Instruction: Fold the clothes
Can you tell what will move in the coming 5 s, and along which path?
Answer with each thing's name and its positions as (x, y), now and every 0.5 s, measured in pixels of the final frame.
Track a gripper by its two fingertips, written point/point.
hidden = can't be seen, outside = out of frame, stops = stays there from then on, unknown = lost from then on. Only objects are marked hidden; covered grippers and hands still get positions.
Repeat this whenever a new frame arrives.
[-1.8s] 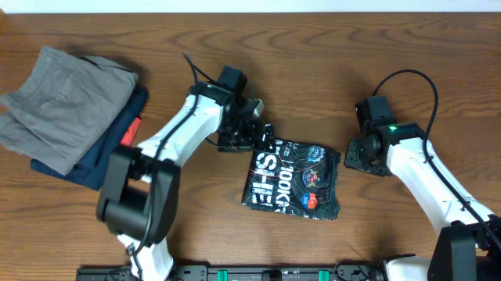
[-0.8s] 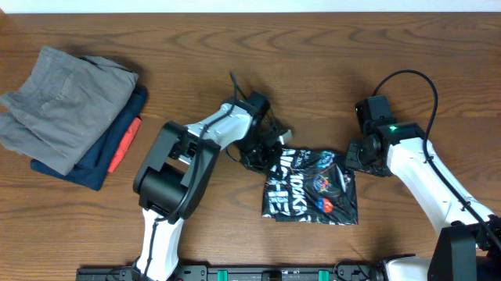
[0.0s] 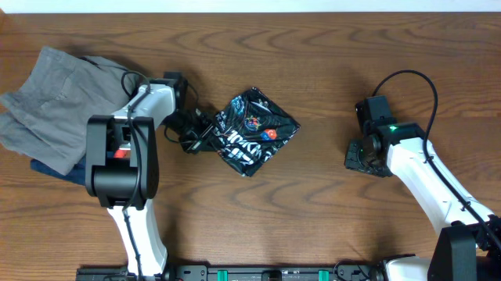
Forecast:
black printed T-shirt: (255, 131) (267, 141) (264, 144) (263, 144) (263, 144) (268, 146) (212, 95) (156, 84) (104, 86) (83, 88) (84, 89)
robot's left gripper: (223, 149)/(223, 148) (236, 170)/(246, 161) (220, 146)/(248, 137) (223, 103)/(253, 113) (242, 113)/(266, 122) (261, 121)/(262, 121) (222, 77)/(223, 77) (117, 51)/(118, 51) (45, 58)/(46, 58) (12, 67)/(46, 45) (88, 43)/(122, 30)
robot's right gripper: (354, 162)/(369, 166) (354, 161)/(369, 165) (354, 160)/(370, 165) (355, 162)/(370, 166) (355, 162)/(370, 166) (355, 162)/(370, 166) (355, 162)/(370, 166) (355, 162)/(370, 166) (354, 161)/(370, 165) (354, 160)/(370, 165) (335, 147)/(366, 156)

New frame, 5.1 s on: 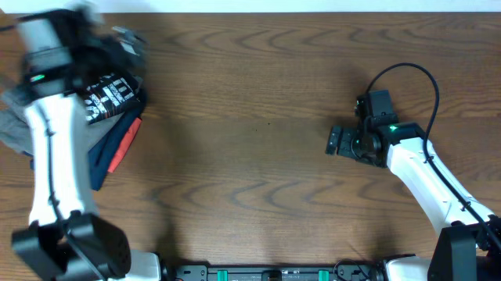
robot's left gripper: (126, 60)/(159, 50) (164, 151)/(201, 146) (149, 168)/(189, 163) (126, 177)/(173, 177) (123, 181)/(171, 181) (124, 181)/(171, 181) (124, 181)/(171, 181) (124, 181)/(171, 181) (124, 181)/(171, 181) (124, 181)/(171, 181) (124, 186)/(171, 185)
robot's right gripper: (328, 142)/(363, 153) (337, 154)/(372, 163) (353, 153)/(391, 166) (388, 157)/(430, 171) (385, 173)/(427, 188) (384, 171)/(427, 178) (369, 155)/(413, 153) (355, 160)/(397, 154) stops

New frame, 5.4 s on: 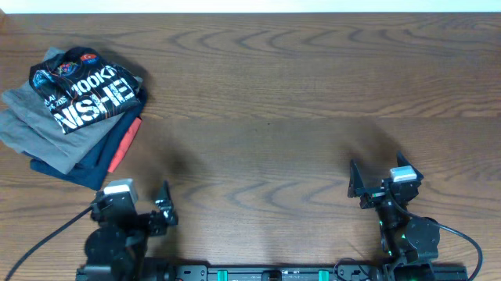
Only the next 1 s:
robot's left gripper: (122, 185)/(166, 180) (132, 159)/(172, 155) (132, 160)/(173, 155)

